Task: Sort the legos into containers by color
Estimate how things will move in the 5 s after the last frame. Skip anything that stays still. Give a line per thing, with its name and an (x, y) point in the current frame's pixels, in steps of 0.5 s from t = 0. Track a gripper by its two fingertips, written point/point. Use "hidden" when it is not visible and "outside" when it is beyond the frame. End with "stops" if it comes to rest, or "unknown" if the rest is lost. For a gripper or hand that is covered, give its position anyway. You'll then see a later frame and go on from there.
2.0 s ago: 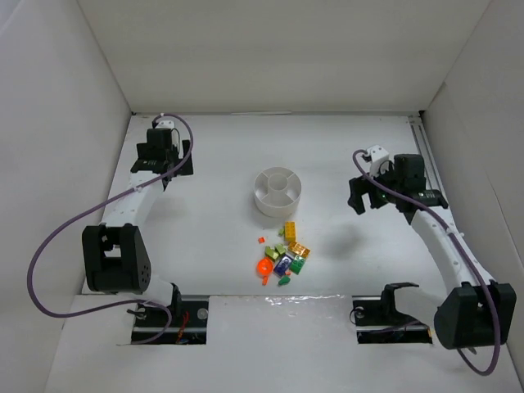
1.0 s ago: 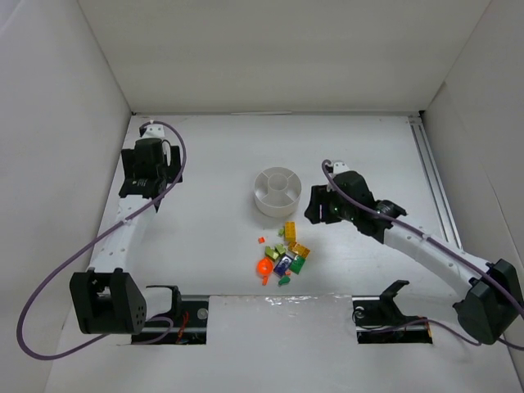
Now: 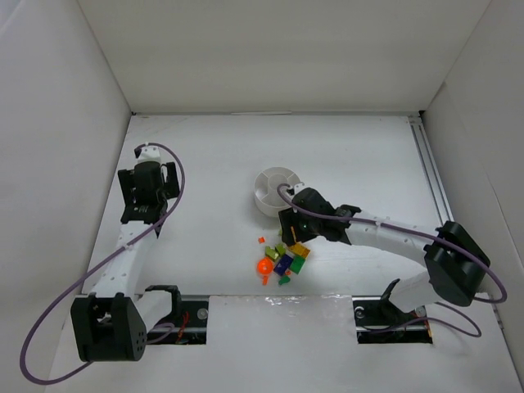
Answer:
yellow lego brick: (290, 232) (290, 232) (290, 232) hidden hidden (297, 219) (316, 188) (306, 190) (303, 172) (299, 179) (295, 187)
robot's left gripper: (134, 189)/(166, 184) (133, 190)/(166, 184) (133, 190)/(165, 185) (134, 190)/(166, 184) (134, 192)/(166, 186) (137, 191)/(168, 186) (141, 186)/(172, 181) (154, 184)/(185, 182) (158, 182)/(189, 181) stops
robot's right gripper: (283, 238)/(301, 232) (281, 235)/(298, 229) (282, 237)/(298, 231) (284, 237)/(298, 232) (285, 236)/(294, 234) (296, 225)/(305, 222) (318, 196)/(327, 192) (316, 198)/(321, 189) (316, 177)/(319, 168) (311, 185)/(313, 175) (309, 188)/(310, 178)

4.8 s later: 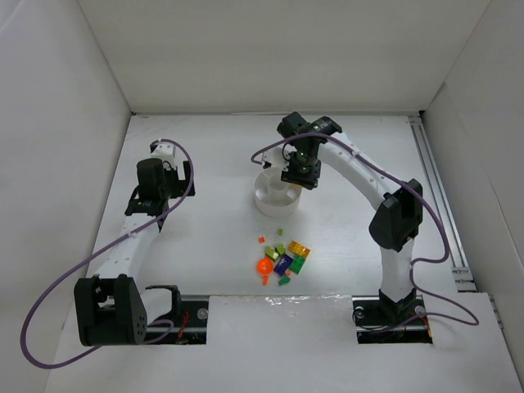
yellow lego brick: (299, 250) (299, 250) (299, 250) (299, 250) (299, 250) (299, 250) (299, 250) (300, 250) (300, 245) (305, 199) (292, 183)
robot's left gripper: (159, 181)/(190, 181) (159, 181)/(190, 181) (160, 182)/(190, 181) (152, 179)/(183, 176) (150, 179)/(181, 175) (150, 179)/(181, 174) (149, 179)/(181, 175) (149, 179)/(180, 175) (150, 180)/(181, 175) (156, 181)/(188, 179) (160, 180)/(190, 179)
robot's right gripper: (310, 187)/(312, 178) (304, 191)/(305, 175) (316, 186)/(321, 172) (305, 243)/(313, 229) (285, 237)/(297, 223) (292, 249)/(301, 232) (293, 255)/(301, 238) (293, 252)/(298, 241) (293, 245)/(297, 238) (302, 197)/(308, 191) (289, 180)/(296, 178)

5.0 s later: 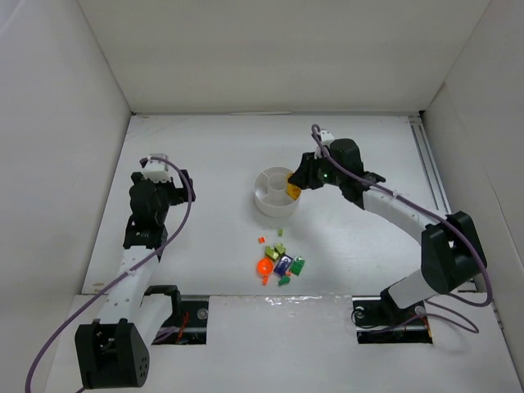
robot's left gripper: (160, 180)/(191, 179) (161, 181)/(192, 180) (162, 181)/(192, 180) (163, 179)/(193, 179) (189, 188)/(211, 211) (211, 216)/(215, 242) (228, 210)/(227, 233) (247, 226)/(247, 247) (263, 241)/(266, 255) (265, 253)/(270, 259) (260, 254)/(267, 258)
robot's right gripper: (289, 179)/(295, 177) (290, 170)/(296, 169) (291, 174)/(297, 174) (290, 174)/(300, 173) (325, 151)/(342, 143) (345, 164)/(363, 155) (350, 173)/(368, 164) (357, 177)/(374, 170) (358, 185)/(373, 177) (358, 190)/(372, 183) (357, 190)/(370, 184)

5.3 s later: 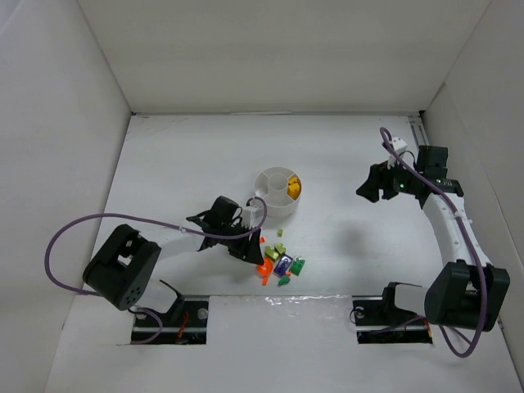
round orange lego piece: (264, 266) (264, 266) (264, 266) (264, 266) (264, 266) (265, 266) (266, 268) (265, 253) (257, 189) (259, 187) hidden
robot's left gripper: (257, 259)/(263, 262) (258, 260)/(263, 263) (259, 262)/(262, 263) (262, 255)/(263, 256) (259, 250)/(267, 256) (261, 261)/(266, 264) (264, 264)/(267, 267) (265, 262)/(266, 263) (253, 186)/(254, 187) (253, 179)/(254, 180) (262, 186)/(263, 188)
robot's right gripper: (357, 190)/(370, 184) (359, 191)/(371, 184) (359, 190)/(372, 184) (358, 191)/(370, 185) (355, 189)/(367, 185) (355, 190)/(367, 185) (356, 190)/(367, 185) (356, 190)/(368, 185) (347, 186)/(358, 181) (343, 180)/(355, 175) (345, 178)/(357, 174)

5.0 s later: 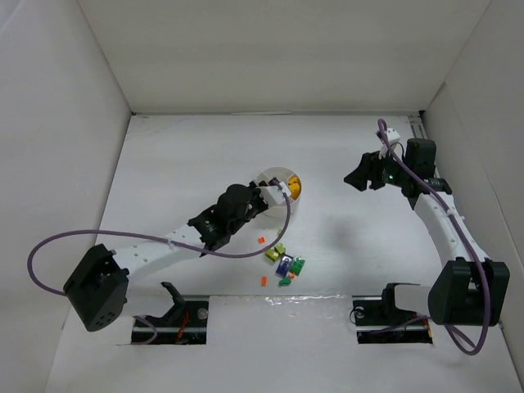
robot's left gripper: (262, 186)/(263, 188) (269, 186)/(270, 187) (272, 189)/(273, 191) (272, 186)/(276, 192) (266, 177)/(272, 185) (257, 226)/(261, 244) (255, 233)/(256, 251) (260, 233)/(262, 244) stops

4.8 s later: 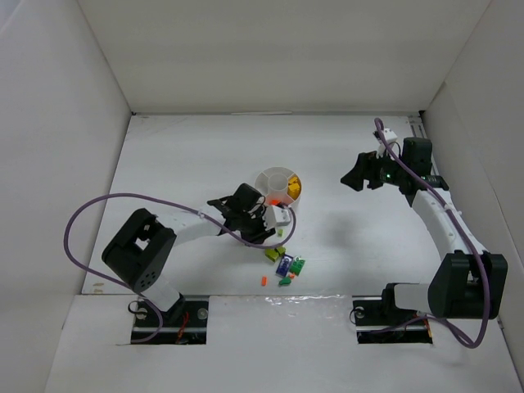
robot's left gripper: (261, 233)/(263, 241) (263, 234)/(264, 242) (264, 238)/(265, 241) (268, 223)/(269, 227) (279, 194)/(281, 198) (278, 192)/(281, 196) (277, 189)/(282, 197) (251, 162)/(261, 170) (211, 191)/(229, 199) (206, 188)/(226, 196) (204, 184)/(225, 191)
robot's right gripper: (341, 179)/(356, 174) (342, 179)/(357, 174) (343, 179)/(359, 174) (343, 180)/(358, 175) (343, 178)/(358, 174) (343, 175)/(358, 171) (343, 181)/(358, 175) (331, 214)/(332, 203) (309, 271)/(304, 262) (296, 280)/(291, 271) (291, 279)/(286, 270)

